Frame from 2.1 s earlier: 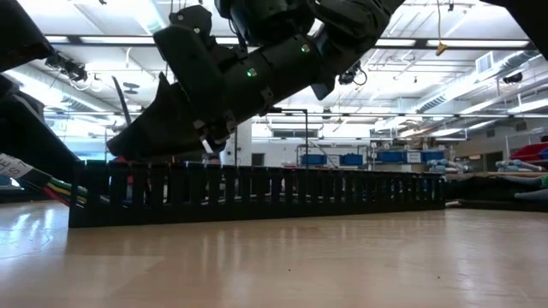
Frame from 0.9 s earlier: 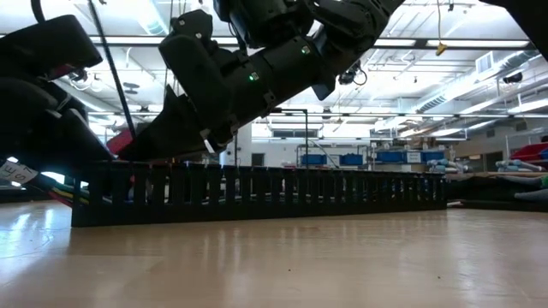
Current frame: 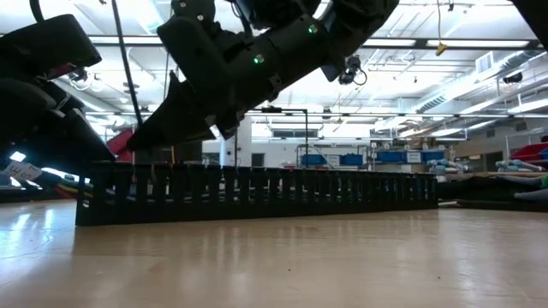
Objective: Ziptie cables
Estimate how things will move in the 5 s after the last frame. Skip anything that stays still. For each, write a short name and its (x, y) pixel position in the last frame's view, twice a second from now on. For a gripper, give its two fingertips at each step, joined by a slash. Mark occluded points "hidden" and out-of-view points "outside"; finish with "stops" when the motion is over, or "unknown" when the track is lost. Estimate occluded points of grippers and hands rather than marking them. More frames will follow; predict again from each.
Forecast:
black slotted cable duct: (255, 192) (258, 189) (260, 186) (266, 184) (274, 187) (275, 186) (243, 192) stops
multicolored cable bundle: (245, 193) (250, 191) (253, 188) (257, 187) (262, 190) (263, 189) (230, 197) stops
black zip tie: (140, 129) (146, 134) (151, 136) (152, 138) (153, 144) (158, 154) (130, 178) stops
black zip tie: (334, 169) (335, 169) (335, 167) (341, 166) (349, 167) (348, 167) (319, 169) stops
robot's left gripper: (130, 180)/(130, 181) (136, 175)/(136, 175) (140, 169)/(140, 169) (146, 165)/(146, 165) (155, 165)/(155, 165) (151, 168)/(151, 168) (117, 188)/(115, 192) (127, 114)/(117, 129) (207, 73)/(216, 84) (280, 127)/(289, 126) (292, 155)/(301, 151)
robot's right gripper: (134, 144)/(134, 144) (141, 151)/(141, 151) (149, 158)/(149, 158) (145, 152)/(145, 152) (147, 161)/(150, 162) (143, 99)/(157, 120) (257, 95)/(259, 108) (316, 108)/(316, 116) (319, 136)/(321, 145) (318, 142)/(320, 150) (306, 149)/(309, 159)

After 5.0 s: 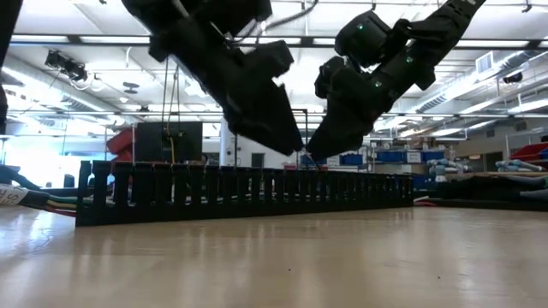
black slotted cable duct: (243, 192) (243, 192) (243, 192) (248, 191) (253, 190) (270, 182) (279, 179) (278, 181) (276, 181) (265, 184) (250, 188)
multicolored cable bundle: (230, 197) (230, 197) (230, 197) (234, 195) (239, 194) (253, 182) (265, 175) (268, 176) (263, 176) (251, 184) (240, 192)
black zip tie: (130, 180) (130, 180) (130, 180) (128, 180) (126, 180) (134, 178) (142, 178) (144, 179) (140, 180) (127, 181) (128, 181)
black zip tie: (319, 169) (314, 168) (313, 166) (312, 158) (312, 150) (322, 148) (334, 152) (338, 155) (338, 155) (317, 150) (317, 139)
robot's left gripper: (292, 155)/(301, 151) (303, 176)/(313, 175) (301, 176)/(309, 177) (307, 173)/(307, 173) (308, 169)/(308, 169) (323, 149)/(323, 149) (316, 152)/(316, 152) (316, 152)/(316, 152) (316, 154)/(316, 154) (309, 160)/(309, 160) (298, 167)/(298, 167)
robot's right gripper: (306, 149)/(309, 159) (307, 165)/(310, 174) (305, 173)/(307, 177) (293, 161)/(293, 162) (297, 167)/(297, 167) (303, 172)/(303, 172) (300, 169)/(300, 169) (298, 165)/(298, 165) (292, 157)/(296, 161) (297, 147)/(300, 159) (313, 152)/(313, 164)

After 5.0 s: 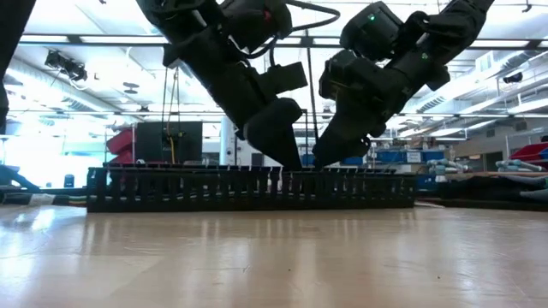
multicolored cable bundle: (240, 192) (236, 194) (233, 195) (231, 196) (231, 196) (232, 196) (233, 196) (232, 194) (230, 186) (231, 184) (230, 189)
black zip tie: (128, 181) (124, 182) (121, 183) (120, 183) (120, 183) (120, 183) (121, 183) (118, 183) (115, 183) stops
black zip tie: (317, 139) (316, 141) (315, 142) (315, 142) (313, 140) (313, 140) (313, 141) (312, 143) (310, 151) (306, 149) (304, 148)
robot's left gripper: (298, 167)/(298, 167) (300, 167)/(300, 167) (300, 167)/(300, 167) (300, 162)/(307, 167) (303, 168)/(312, 175) (305, 181)/(308, 183) (307, 187)/(307, 188) (308, 187)/(308, 187) (310, 184)/(310, 184) (308, 185)/(308, 185) (307, 189)/(307, 189)
robot's right gripper: (313, 152)/(313, 164) (311, 162)/(312, 164) (311, 162)/(311, 162) (311, 162)/(311, 162) (307, 157)/(307, 157) (306, 155)/(306, 155) (306, 156)/(306, 156) (305, 155)/(305, 155) (296, 176)/(296, 176) (300, 162)/(300, 162) (300, 162)/(300, 162)

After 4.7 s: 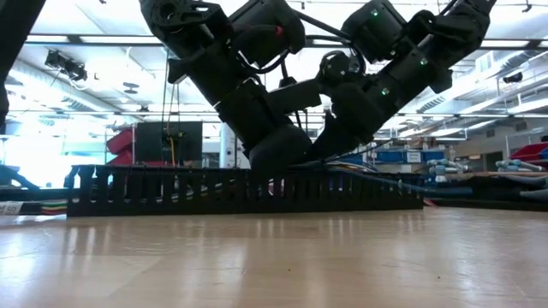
black slotted cable duct: (244, 190) (242, 191) (238, 186) (237, 181) (242, 176) (248, 170) (244, 170) (241, 170) (240, 170) stops
multicolored cable bundle: (233, 184) (228, 192) (225, 189) (224, 185) (229, 180) (235, 172) (232, 169) (230, 170) stops
black zip tie: (114, 183) (109, 184) (103, 175) (102, 168) (104, 165) (106, 160) (106, 154) (103, 154) (104, 155) (106, 156) (110, 153)
black zip tie: (306, 148) (303, 147) (303, 144) (304, 141) (305, 138) (307, 136) (305, 138) (306, 139) (306, 141) stops
robot's left gripper: (308, 186)/(308, 186) (307, 190)/(307, 190) (305, 184)/(305, 184) (304, 178)/(304, 178) (304, 177)/(304, 177) (315, 163)/(315, 163) (305, 167)/(305, 167) (304, 168)/(304, 168) (302, 167)/(302, 167) (298, 170)/(298, 170) (304, 165)/(304, 165)
robot's right gripper: (300, 164)/(300, 164) (292, 151)/(292, 151) (296, 154)/(296, 154) (297, 156)/(297, 156) (298, 157)/(298, 157) (299, 157)/(299, 157) (294, 149)/(294, 149) (294, 150)/(294, 149) (307, 138)/(306, 139) (315, 148)/(314, 149) (314, 149)/(314, 149)

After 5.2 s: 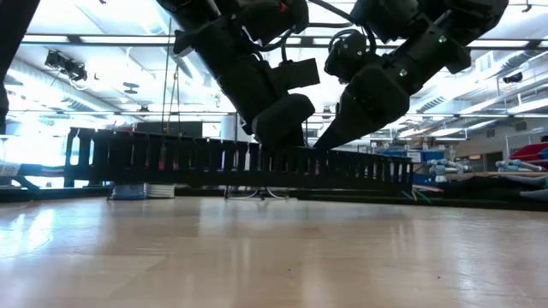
black zip tie: (111, 151) (106, 153) (106, 153) (106, 153) (106, 153) (102, 150) (104, 150) (102, 142) (100, 140) (102, 147) (103, 149)
black zip tie: (307, 143) (307, 144) (307, 143) (306, 142) (307, 140) (313, 132) (313, 132) (313, 139) (314, 139) (317, 138) (319, 138)
robot's right gripper: (313, 150)/(313, 150) (314, 150)/(313, 150) (305, 139)/(304, 142) (304, 140)/(304, 142) (305, 143)/(305, 143) (314, 151)/(314, 151) (317, 154)/(317, 154) (325, 161)/(325, 161) (323, 159)/(323, 159) (327, 165)/(324, 166) (321, 146)/(314, 156)

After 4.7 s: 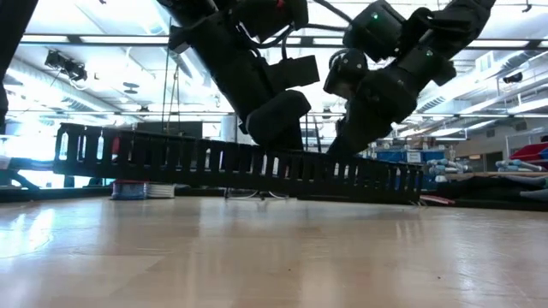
black slotted cable duct: (237, 167) (236, 167) (235, 167) (234, 166) (233, 163) (233, 161) (238, 157) (243, 153) (248, 152) (251, 154) (254, 155)
multicolored cable bundle: (227, 169) (226, 168) (225, 168) (224, 167) (224, 165) (224, 162) (228, 159) (233, 155) (238, 155) (241, 156) (244, 158)
black zip tie: (104, 150) (102, 149) (101, 149) (99, 147) (99, 145) (99, 142) (101, 139) (103, 136) (105, 137) (106, 139) (107, 141)
black zip tie: (318, 138) (319, 137) (321, 137) (321, 136) (318, 133) (315, 130) (314, 126) stops
robot's left gripper: (302, 168)/(302, 168) (302, 168)/(302, 168) (299, 169)/(299, 169) (300, 169)/(300, 169) (307, 164)/(307, 164) (305, 166)/(305, 166) (306, 165)/(306, 165) (312, 159)/(312, 159) stops
robot's right gripper: (325, 159)/(321, 165) (319, 144)/(312, 154) (317, 151)/(316, 152) (313, 151)/(313, 151) (308, 146)/(308, 146) (315, 155)/(315, 155) (314, 155)/(314, 155) (309, 148)/(309, 148) (307, 145)/(307, 145) (310, 147)/(308, 148) (302, 140)/(300, 143)

